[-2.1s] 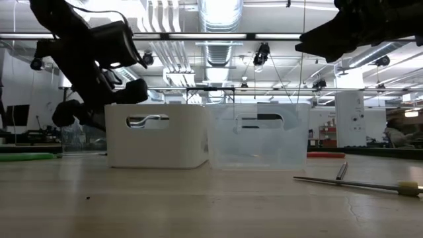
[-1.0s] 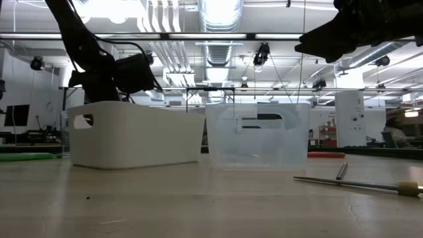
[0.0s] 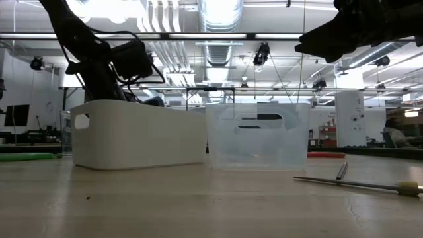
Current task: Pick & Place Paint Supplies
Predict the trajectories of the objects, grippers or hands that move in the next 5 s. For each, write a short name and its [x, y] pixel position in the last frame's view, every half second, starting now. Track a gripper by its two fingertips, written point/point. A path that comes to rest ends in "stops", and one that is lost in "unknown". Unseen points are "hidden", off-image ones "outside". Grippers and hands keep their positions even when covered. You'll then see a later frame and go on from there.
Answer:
white plastic bin: [139, 135] [138, 135] [140, 135] [149, 134] [149, 134] [149, 132] [151, 122] [159, 123] [162, 136] stops
translucent plastic bin: [258, 136] [258, 136] [261, 136] [275, 136] stops
robot's left gripper: [131, 156]/[147, 150] [118, 149]/[133, 143] [110, 141]/[123, 133] [121, 138]/[136, 127] [119, 142]/[133, 130] [122, 140]/[129, 135] [128, 134]/[128, 134] [138, 126]/[138, 126] [138, 122]/[146, 116] [118, 116]/[127, 111] [108, 141]/[118, 138]

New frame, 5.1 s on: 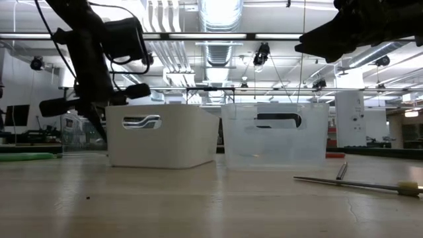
small dark crayon: [114, 157] [114, 157] [114, 157] hidden hidden hidden hidden hidden [162, 83] [185, 85] [223, 89]
robot's left gripper: [108, 142]/[119, 139] [113, 152]/[123, 149] [113, 158]/[123, 156] [114, 160]/[116, 160] [118, 159]/[119, 159] [117, 149]/[117, 149] [116, 149]/[116, 149] [114, 139]/[114, 139] [142, 94]/[142, 94] [192, 71]/[192, 71] [234, 86]/[234, 86]

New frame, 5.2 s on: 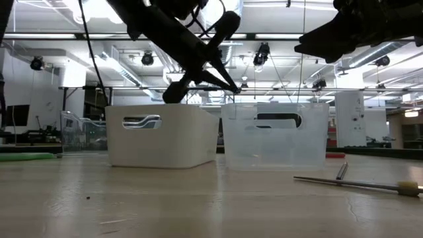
small dark crayon: [239, 91] [243, 99] [241, 109] [246, 150] [235, 162] [229, 162] stops
robot's left gripper: [239, 89]/[239, 89] [242, 96]/[242, 96] [241, 114]/[241, 114] [239, 116]/[248, 106] [256, 78]/[263, 66] [233, 23]/[235, 12] [169, 8]/outside outside [107, 20]/[100, 11] [107, 25]/[100, 16] [107, 25]/[100, 16]

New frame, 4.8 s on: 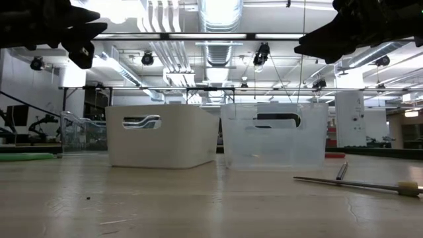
robot's left gripper: [107, 25]/[100, 16] [107, 25]/[100, 16] [104, 54]/[98, 47] [86, 105]/[79, 101] [83, 109]/[76, 105] stops
robot's right gripper: [298, 43]/[294, 51] [298, 44]/[294, 51] [286, 59]/[291, 69] [251, 86]/[261, 90] [239, 118]/[252, 119] [239, 139]/[253, 139] [239, 154]/[254, 153] [239, 157]/[254, 157] [245, 160]/[250, 159] [247, 160]/[247, 160] [246, 150]/[246, 150]

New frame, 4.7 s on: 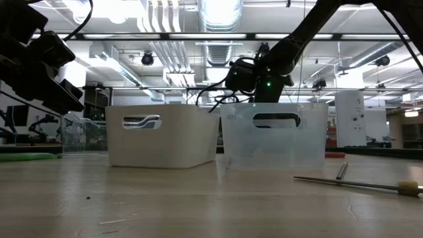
blue-handled paintbrush: [239, 154] [240, 144] [242, 118] [249, 82] [269, 83] [281, 96] [281, 112] [281, 128] [278, 159] stops
robot's right gripper: [246, 157]/[246, 157] [245, 145]/[245, 145] [246, 119]/[247, 119] [250, 80]/[251, 80] [259, 75]/[259, 75] [270, 106]/[270, 106] [273, 126]/[273, 126] [274, 131]/[275, 131] [268, 126]/[278, 133] [284, 88]/[288, 98] [356, 86]/[345, 89]

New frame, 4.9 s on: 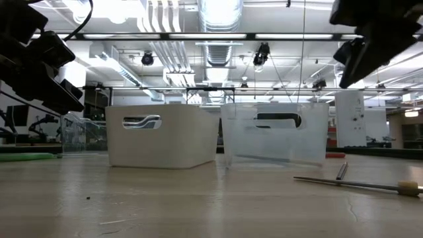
translucent plastic bin: [275, 136] [275, 136] [275, 136] [275, 136] [275, 136] [275, 136] [270, 136] [265, 136] stops
blue-handled paintbrush: [278, 160] [278, 160] [278, 160] [278, 160] [278, 160] [278, 160] [272, 159] [266, 159] [262, 159] stops
black-handled paintbrush: [342, 171] [342, 171] [342, 171] [342, 171] [342, 171] [342, 171] [332, 170] [323, 169] [319, 154] [326, 117] [266, 53]
robot's right gripper: [352, 83]/[343, 88] [363, 111]/[345, 107] [367, 139]/[347, 136] [359, 154]/[342, 149] [354, 161]/[337, 158] [356, 172]/[338, 169] [355, 174]/[350, 173] [354, 174]/[354, 174] [355, 164]/[355, 164] [354, 129]/[353, 129] [308, 72]/[308, 72]

